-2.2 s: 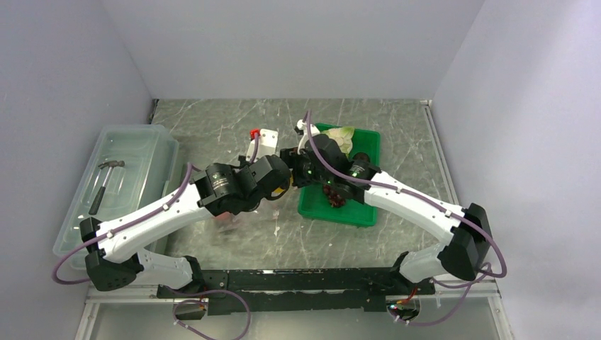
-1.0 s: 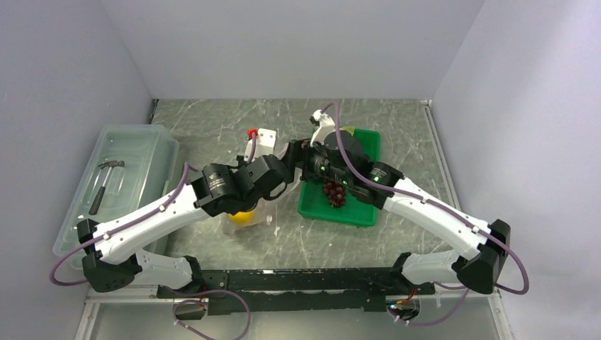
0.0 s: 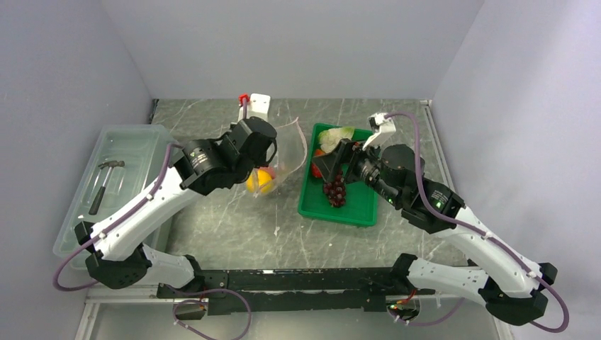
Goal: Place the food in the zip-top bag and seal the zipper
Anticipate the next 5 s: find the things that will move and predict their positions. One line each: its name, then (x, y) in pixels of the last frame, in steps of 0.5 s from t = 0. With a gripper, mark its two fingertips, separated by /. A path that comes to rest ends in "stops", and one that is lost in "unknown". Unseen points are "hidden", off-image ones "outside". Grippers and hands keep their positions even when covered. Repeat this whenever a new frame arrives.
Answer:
clear zip-top bag: (276, 158) (278, 162) (281, 174) (281, 177) (275, 170) (269, 162) (259, 155) (253, 161) (251, 167) (243, 168) (239, 170)
yellow lemon: (259, 181) (272, 191) (283, 195) (282, 195) (272, 193) (262, 192) (251, 189) (247, 197) (247, 204) (236, 201) (233, 201)
pink peach: (266, 173) (275, 181) (286, 182) (288, 179) (280, 177) (272, 175) (261, 171) (256, 178) (256, 185) (245, 182) (241, 182)
robot's left gripper: (258, 147)/(258, 147) (260, 142)/(260, 142) (258, 188)/(258, 188) (265, 136)/(265, 136) (253, 140)/(253, 140) (248, 166)/(248, 166) (244, 134)/(244, 134) (242, 148)/(242, 148) (236, 155)/(236, 155) (223, 146)/(223, 146) (223, 156)/(223, 156)
robot's right gripper: (315, 158)/(338, 154) (315, 159)/(339, 155) (311, 163)/(335, 159) (312, 163)/(336, 159) (310, 163)/(334, 159) (311, 163)/(335, 160) (318, 165)/(345, 162) (329, 159)/(357, 158) (333, 169)/(359, 169) (344, 163)/(369, 163) (346, 158)/(370, 155)

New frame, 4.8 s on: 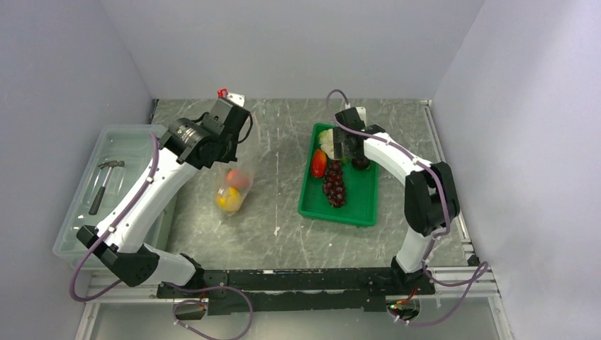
clear zip-top bag: (239, 169) (239, 170) (239, 171) (240, 171) (241, 173) (256, 176) (269, 180) (270, 183) stops
yellow lemon: (229, 199) (236, 203) (236, 203) (236, 203) (237, 204) (241, 205) (255, 207) stops
pink peach: (239, 179) (243, 184) (244, 184) (244, 184) (245, 185) (251, 186) (266, 188) stops
dark purple round fruit: (361, 162) (361, 162) (361, 161) (361, 160) hidden (325, 138) (299, 150) (291, 158) (290, 164) (283, 180) (275, 195)
robot's left gripper: (223, 152)/(223, 152) (225, 156)/(225, 156) (226, 156)/(226, 156) (227, 157)/(227, 157) (233, 159)/(233, 159) (254, 164)/(254, 164) (263, 164)/(263, 164) stops
robot's right gripper: (344, 155)/(368, 154) (348, 161)/(372, 157) (353, 163)/(371, 159) (353, 157)/(370, 154) (346, 140)/(364, 140) (323, 138)/(337, 135) (291, 158)/(303, 150) (285, 157)/(299, 151) (285, 166)/(301, 161) (284, 167)/(303, 162) (285, 163)/(308, 157)

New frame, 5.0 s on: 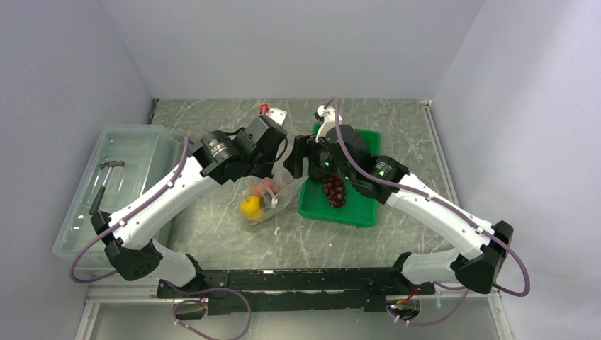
clear zip-top bag: (271, 184) (271, 179) (271, 175) (266, 172) (260, 165) (260, 165) (259, 166) (253, 172) (250, 176) stops
yellow lemon: (252, 208) (255, 205) (259, 202) (253, 198) (247, 193) (246, 193) (245, 193) (238, 195) (231, 198) stops
pink peach: (264, 190) (266, 186) (268, 182) (263, 179) (256, 174) (255, 172) (254, 172) (249, 174) stops
dark purple round fruit: (275, 195) (275, 195) (274, 194) (268, 192) (261, 189) (261, 188) (261, 188) (255, 190) (248, 192) (250, 188) (252, 189)
robot's left gripper: (266, 166)/(266, 166) (257, 160)/(257, 160) (253, 161)/(253, 161) (257, 166)/(257, 166) (245, 143)/(246, 143) (251, 165)/(251, 165) (244, 152)/(244, 152) (228, 147)/(228, 147) (234, 158)/(234, 158) (245, 162)/(245, 162) (254, 165)/(254, 165)
robot's right gripper: (285, 162)/(308, 157) (310, 146)/(331, 141) (312, 151)/(335, 147) (313, 152)/(335, 148) (314, 153)/(337, 150) (312, 163)/(338, 160) (321, 182)/(347, 180) (326, 191)/(350, 190) (328, 193)/(342, 192) (337, 189)/(339, 189) (346, 176)/(347, 176)

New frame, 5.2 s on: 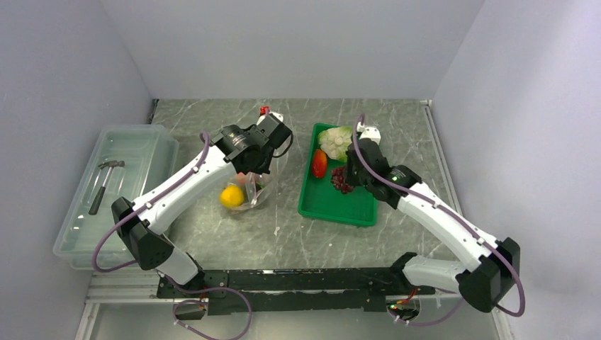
clear zip-top bag: (253, 179) (253, 179) (254, 178) (257, 179) (264, 179) (266, 181) stops
yellow lemon: (232, 196) (233, 196) (233, 196) (233, 196) (238, 200) (243, 202) (247, 204) (250, 208) (249, 209) (241, 200) (242, 198)
pink peach: (245, 177) (245, 176) (245, 176) (244, 176) (250, 180) (260, 183) (265, 186) (268, 187) (267, 187) stops
dark purple round fruit: (254, 189) (254, 189) (254, 189) (256, 190) (261, 191) (265, 193) (268, 196) (271, 199) (270, 201) (262, 198) (262, 197)
bunch of red grapes: (344, 179) (332, 165) (319, 153) (305, 148) (297, 148) (294, 146) (289, 153) (283, 164) (275, 184) (269, 196) (265, 198)
robot's left gripper: (256, 166)/(256, 166) (259, 166)/(259, 166) (260, 166)/(260, 166) (263, 168)/(263, 168) (266, 169)/(266, 169) (267, 171)/(267, 171) (268, 172)/(268, 172) (269, 173)/(269, 173) (267, 171)/(267, 171) (265, 169)/(265, 169) (260, 147)/(260, 147)
robot's right gripper: (347, 172)/(349, 172) (338, 157)/(340, 157) (324, 140)/(326, 140) (311, 132)/(312, 132) (302, 131)/(304, 131) (301, 127)/(303, 126) (290, 135)/(292, 135) (286, 148)/(287, 148) (270, 174)/(275, 173) (268, 188)/(284, 181) (301, 166)/(319, 161)

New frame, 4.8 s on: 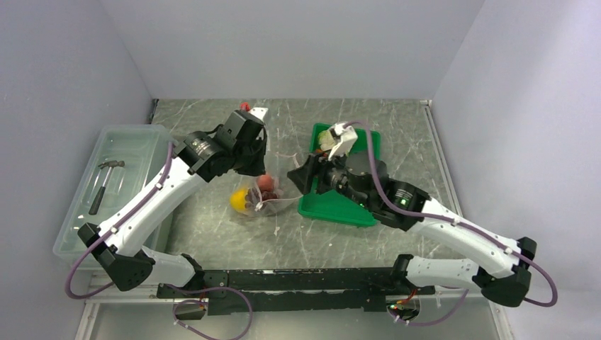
clear zip-top bag: (267, 186) (266, 182) (266, 177) (270, 161) (263, 167) (257, 179) stops
yellow lemon: (241, 200) (244, 194) (246, 188) (259, 183) (248, 190) (234, 199) stops
pink peach: (266, 183) (267, 180) (268, 177) (277, 159) (268, 164) (258, 176) stops
dark purple round fruit: (262, 198) (263, 195) (264, 191) (269, 179) (260, 185) (251, 196) stops
bunch of red grapes: (266, 198) (263, 197) (261, 197) (264, 180) (254, 182) (245, 193) stops
robot's left gripper: (263, 168)/(263, 168) (247, 130)/(247, 130) (261, 188)/(261, 188) (256, 131)/(256, 131) (248, 147)/(248, 147) (242, 158)/(242, 158) stops
robot's right gripper: (289, 173)/(306, 167) (310, 163)/(329, 158) (304, 167)/(323, 162) (308, 167)/(328, 163) (312, 166)/(333, 163) (323, 163)/(348, 161) (330, 154)/(356, 154) (329, 139)/(354, 143) (330, 144)/(352, 148) (331, 142)/(348, 145) (340, 143)/(340, 143)

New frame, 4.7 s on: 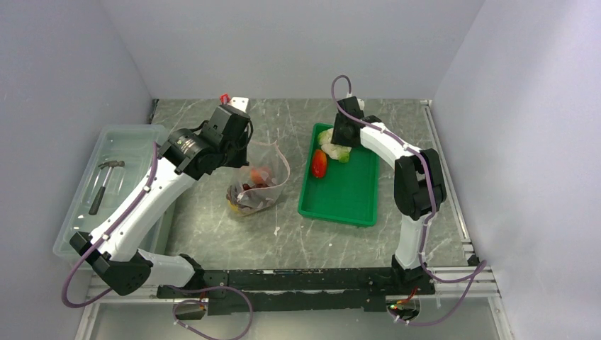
white cauliflower with leaves: (335, 145) (334, 143) (339, 149) (346, 154) (348, 154) (348, 152) (348, 150) (348, 147) hidden (348, 134) (328, 140)
robot's right gripper: (336, 143)/(344, 144) (340, 143)/(341, 143) (346, 138)/(348, 138) (338, 141)/(357, 144) (341, 152)/(365, 155) (336, 158)/(361, 157) (339, 153)/(363, 152) (346, 150)/(357, 149) (344, 148)/(353, 147) (348, 143)/(358, 143) (333, 151)/(342, 150)

